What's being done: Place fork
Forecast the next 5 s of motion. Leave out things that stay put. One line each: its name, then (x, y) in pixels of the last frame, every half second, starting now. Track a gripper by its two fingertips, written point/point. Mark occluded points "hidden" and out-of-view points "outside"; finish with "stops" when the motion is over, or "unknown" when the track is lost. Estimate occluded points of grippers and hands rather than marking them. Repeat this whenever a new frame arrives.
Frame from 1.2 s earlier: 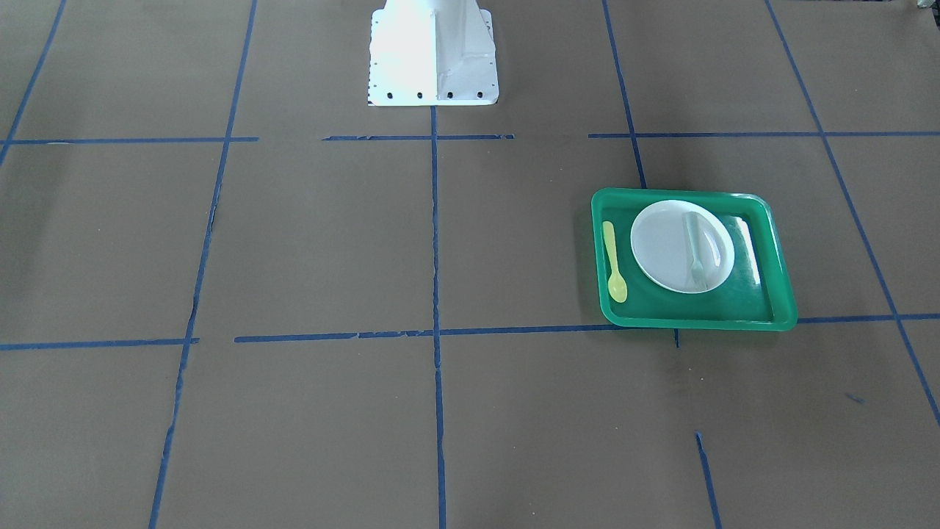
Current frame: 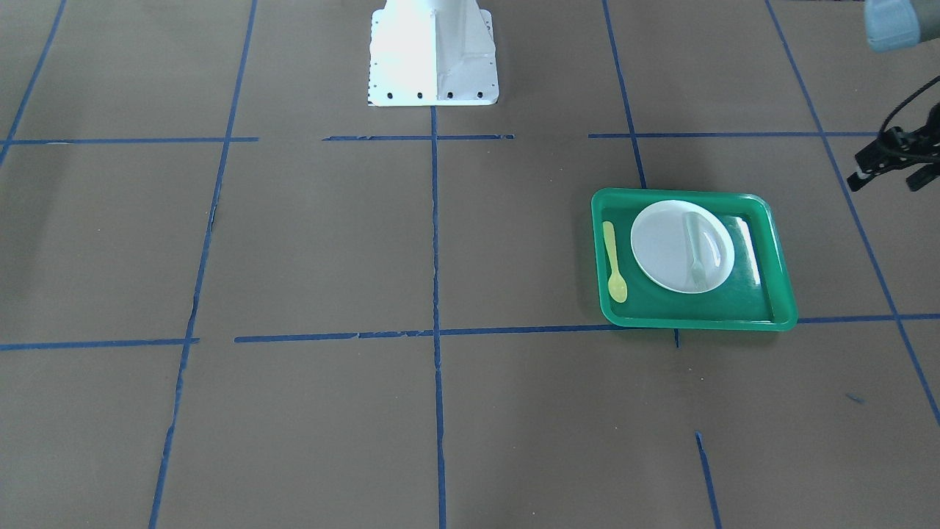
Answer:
pale plastic fork: (695, 247) (695, 247) (695, 247) (695, 247) (695, 247) (695, 247) (696, 247) (699, 246) (701, 246) (719, 247) (743, 250)
robot's left gripper: (907, 187)/(853, 186) (820, 213)/(766, 213) (765, 234)/(715, 231) (734, 246)/(686, 244) (725, 254)/(680, 252) (719, 255)/(680, 254) (712, 255)/(680, 253) (703, 255)/(685, 254) (697, 251)/(689, 250) (732, 248)/(724, 248) (751, 256)/(743, 256)

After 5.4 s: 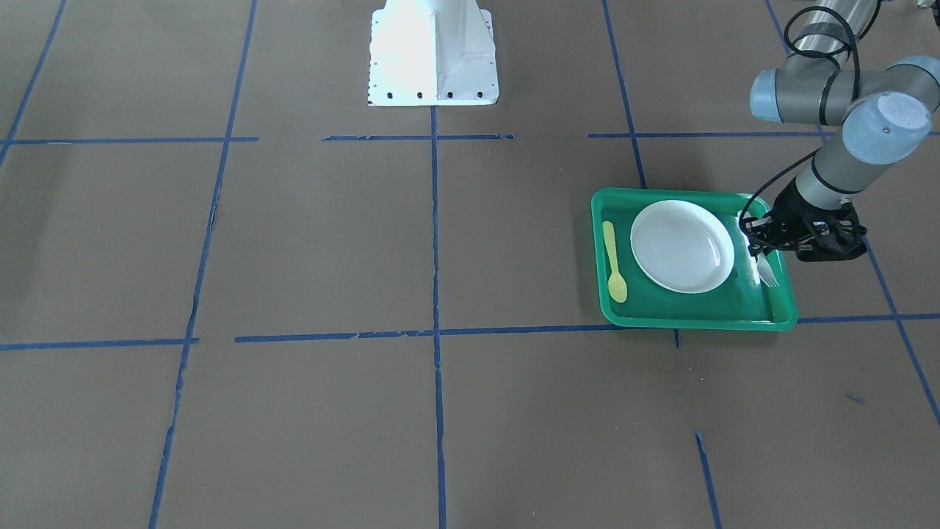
robot's left gripper: (759, 252)/(751, 253) (761, 251)/(753, 251) (759, 250)/(750, 251) (780, 245)/(733, 245) (820, 244)/(766, 240) (935, 236)/(871, 221) outside outside outside stops

